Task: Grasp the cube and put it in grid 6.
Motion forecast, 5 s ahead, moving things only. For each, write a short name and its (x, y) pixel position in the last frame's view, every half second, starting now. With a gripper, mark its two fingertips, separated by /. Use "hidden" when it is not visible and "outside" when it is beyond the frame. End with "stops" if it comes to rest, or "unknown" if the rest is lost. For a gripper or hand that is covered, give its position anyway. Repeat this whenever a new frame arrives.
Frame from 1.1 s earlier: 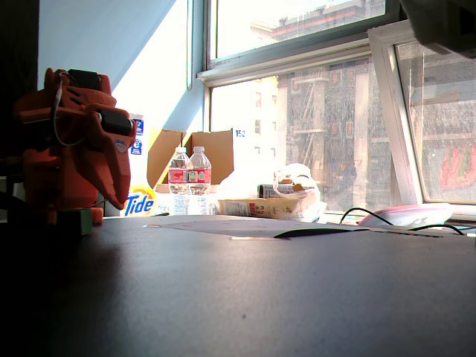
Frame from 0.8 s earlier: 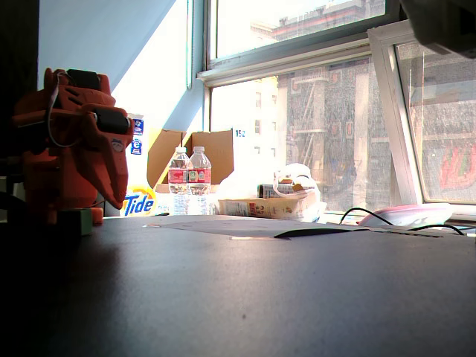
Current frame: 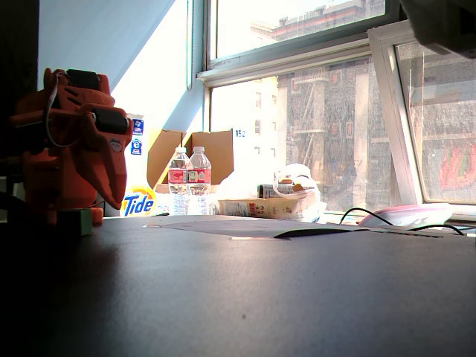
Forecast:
green cube: (74, 222) (74, 222) (74, 222) (74, 222) (74, 222) (102, 215) (162, 198) (206, 197) (217, 207) (213, 216) (218, 219)
orange robot gripper: (117, 208)/(120, 202) (118, 199)/(121, 194) (119, 186)/(122, 180) (79, 168)/(97, 162) (49, 204)/(92, 196) (81, 217)/(127, 208) (148, 203)/(178, 191) (194, 202)/(216, 189) (206, 212)/(227, 198) (201, 215)/(226, 202) (193, 183)/(224, 170)

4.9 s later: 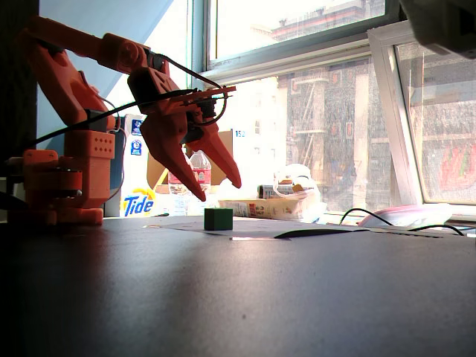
orange robot gripper: (204, 200)/(239, 187) (162, 137)/(183, 121) (117, 169)/(123, 162) (106, 209)/(109, 204) (105, 224)/(108, 219) stops

